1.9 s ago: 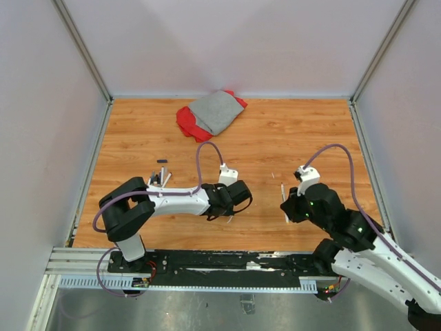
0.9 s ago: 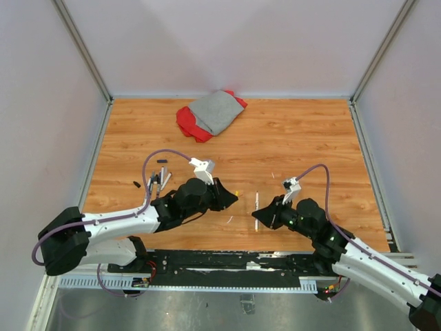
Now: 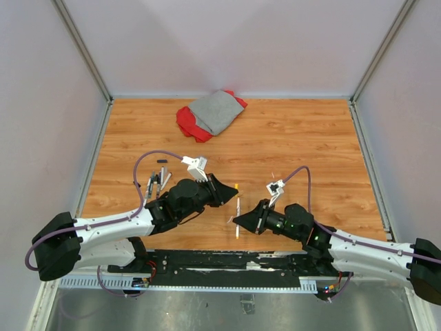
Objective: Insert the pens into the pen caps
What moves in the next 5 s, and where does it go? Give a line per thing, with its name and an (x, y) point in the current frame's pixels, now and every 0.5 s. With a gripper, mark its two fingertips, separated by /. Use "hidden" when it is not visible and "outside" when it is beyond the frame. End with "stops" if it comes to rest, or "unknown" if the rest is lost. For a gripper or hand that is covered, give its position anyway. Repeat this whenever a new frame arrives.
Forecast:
white pen with yellow end: (238, 217) (236, 218) (236, 219) (236, 218) (237, 216) (238, 215) (239, 214) (239, 212) (241, 207) stops
robot's left gripper: (236, 190)/(237, 190) (235, 190)/(237, 189) (235, 190)/(237, 190) (236, 190)/(237, 190) (237, 190)/(238, 190) (239, 189)/(240, 189) (239, 189)/(240, 189) (240, 191)/(241, 191) (239, 189)/(240, 189) (228, 187)/(238, 188) (227, 185)/(239, 185)
robot's right gripper: (234, 219)/(235, 218) (232, 220)/(233, 219) (232, 222)/(233, 221) (232, 219)/(233, 219) (233, 217)/(235, 217) (234, 216)/(236, 216) (234, 216)/(236, 215) (235, 213)/(236, 213) (237, 206)/(238, 206) (239, 203)/(240, 203) (238, 211)/(240, 210)

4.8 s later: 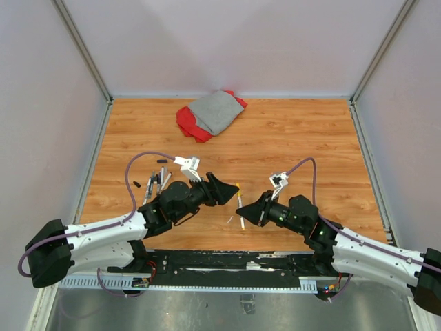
white pen with yellow end: (240, 209) (245, 204) (247, 202) (248, 202) (248, 202) (249, 198) (250, 192) (251, 186) (250, 180) (250, 182) (264, 176)
yellow pen cap: (238, 190) (241, 186) (243, 186) (242, 186) (243, 186) (245, 184) (245, 179) (246, 171) (245, 163) (246, 165) (260, 161)
robot's left gripper: (226, 187)/(238, 187) (228, 179)/(242, 177) (231, 183)/(245, 181) (238, 183)/(243, 182) (243, 183)/(245, 183) (246, 181)/(248, 180) (246, 176)/(248, 176) (248, 171)/(250, 171) (251, 171)/(253, 170) (244, 177)/(255, 176) (215, 180)/(235, 180)
robot's right gripper: (237, 209)/(238, 209) (242, 205)/(244, 204) (245, 203)/(247, 202) (244, 204)/(246, 203) (245, 203)/(246, 202) (246, 199)/(248, 198) (246, 192)/(248, 191) (247, 186)/(249, 184) (248, 178)/(250, 176) (247, 180)/(249, 179) (263, 176)/(265, 176)

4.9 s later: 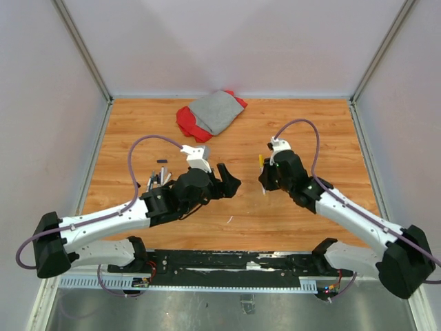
white pen with yellow end: (263, 177) (270, 165) stops
yellow pen cap: (260, 161) hidden hidden hidden hidden (267, 154) stops
robot's left gripper: (221, 181)/(240, 181) (196, 183)/(219, 183) (189, 186)/(211, 185) (187, 188)/(208, 187) (187, 189)/(208, 188) (187, 190)/(209, 189) (174, 185)/(192, 183) (153, 185)/(165, 181) (144, 188)/(154, 183) (137, 196)/(144, 190) (142, 195)/(148, 190)
robot's right gripper: (260, 178)/(263, 177) (270, 165)/(272, 165) (269, 167)/(271, 167) (268, 167)/(273, 166) (266, 168)/(273, 167) (266, 160)/(276, 159) (273, 178)/(283, 177) (273, 191)/(281, 190) (272, 194)/(280, 193) (270, 196)/(278, 195) (270, 198)/(278, 196)

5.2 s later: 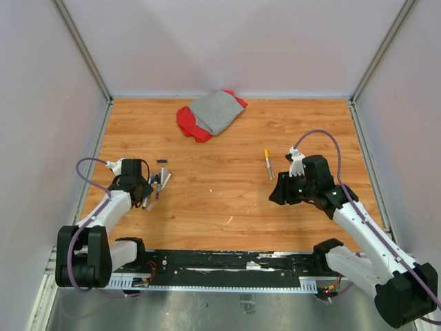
white pen with dark end: (147, 193) (147, 192) (147, 192) (147, 192) (147, 192) (146, 192) (146, 191) (149, 186) (174, 182) (220, 186) (235, 184)
robot's left gripper: (142, 195)/(148, 190) (142, 194)/(148, 189) (143, 192)/(147, 189) (141, 190)/(146, 185) (142, 195)/(147, 190) (142, 192)/(146, 190) (144, 190)/(146, 189) (144, 182)/(145, 181) (169, 177)/(171, 176) (222, 183)/(223, 183) (236, 180)/(237, 180)
robot's right gripper: (270, 198)/(278, 196) (270, 198)/(278, 196) (269, 198)/(277, 196) (269, 198)/(277, 196) (269, 198)/(277, 197) (269, 198)/(277, 197) (270, 199)/(278, 198) (270, 199)/(278, 197) (264, 198)/(272, 196) (243, 202)/(251, 198) (236, 193)/(241, 190)

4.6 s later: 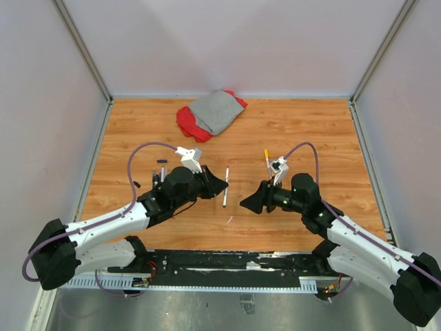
white pen with dark end: (226, 187) (236, 183) (238, 184) (240, 183) (247, 189) (253, 195) (259, 201) (259, 202) (260, 202) (265, 199) (270, 196)
robot's left gripper: (226, 183)/(227, 183) (237, 180)/(237, 180) (239, 181)/(240, 181) (230, 180)/(238, 180) (179, 164)/(194, 160) (151, 163)/(167, 158) (153, 162)/(170, 158) (154, 163)/(169, 160) (157, 161)/(166, 160) (171, 156)/(180, 156) (211, 186)/(220, 189)
robot's right gripper: (241, 203)/(248, 198) (235, 192)/(241, 190) (234, 190)/(236, 189) (236, 189)/(237, 188) (244, 196)/(245, 196) (253, 199)/(255, 199) (257, 207)/(259, 206) (257, 210)/(259, 209) (257, 210)/(258, 209) (258, 207)/(260, 206) (268, 201)/(270, 201)

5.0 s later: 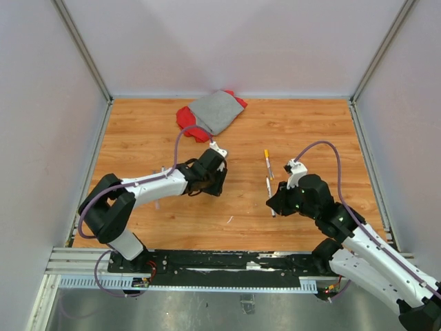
white pen with dark end: (270, 197) (273, 199) (273, 199) (274, 200) (275, 200) (276, 201) stops
robot's left gripper: (212, 188)/(221, 190) (213, 199)/(223, 203) (210, 197)/(223, 203) (210, 191)/(225, 198) (209, 189)/(224, 197) (216, 174)/(230, 185) (211, 155)/(226, 177) (206, 164)/(210, 190) (212, 177)/(210, 196) (218, 186)/(213, 201) (219, 198)/(216, 207)
robot's right gripper: (268, 201)/(270, 201) (270, 203)/(272, 202) (271, 204)/(273, 203) (272, 205)/(275, 204) (273, 205)/(275, 205) (273, 205)/(276, 205) stops

